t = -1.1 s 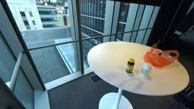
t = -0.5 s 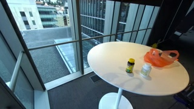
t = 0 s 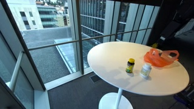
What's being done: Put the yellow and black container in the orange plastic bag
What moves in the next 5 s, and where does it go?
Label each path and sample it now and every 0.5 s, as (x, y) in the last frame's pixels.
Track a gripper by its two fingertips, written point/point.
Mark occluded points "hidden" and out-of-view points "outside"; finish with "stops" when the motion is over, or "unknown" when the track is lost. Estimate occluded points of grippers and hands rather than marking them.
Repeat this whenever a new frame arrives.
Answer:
yellow and black container: (130, 66) (130, 66) (130, 66) (130, 66) (130, 66) (130, 66) (130, 65) (130, 61) (135, 56) (147, 49) (163, 46)
gripper: (168, 37)/(159, 43) (151, 43)/(143, 46) (145, 46)/(138, 48) (149, 47)/(141, 50) (144, 48)/(136, 51) (138, 54)/(130, 57) (134, 58)/(127, 61) (132, 59)/(129, 61) (137, 50)/(133, 51) (151, 43)/(146, 44) (169, 42)/(163, 42)

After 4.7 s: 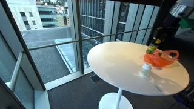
yellow and black container: (153, 47) (170, 46) (174, 47) (178, 49) (176, 49) (172, 49) (167, 52) (162, 55) (159, 57) stops
gripper: (158, 42)/(154, 42) (176, 42)/(170, 41) (184, 44)/(178, 43) (184, 44)/(178, 44) (182, 45)/(176, 44) (178, 46)/(172, 45) (172, 49)/(167, 49) (166, 52)/(161, 51) (163, 54)/(158, 54) (166, 54)/(159, 53) (170, 53)/(159, 52)

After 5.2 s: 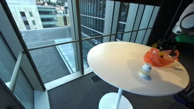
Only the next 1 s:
gripper: (172, 52)/(161, 51) (183, 48)/(170, 48) (187, 39)/(176, 40)

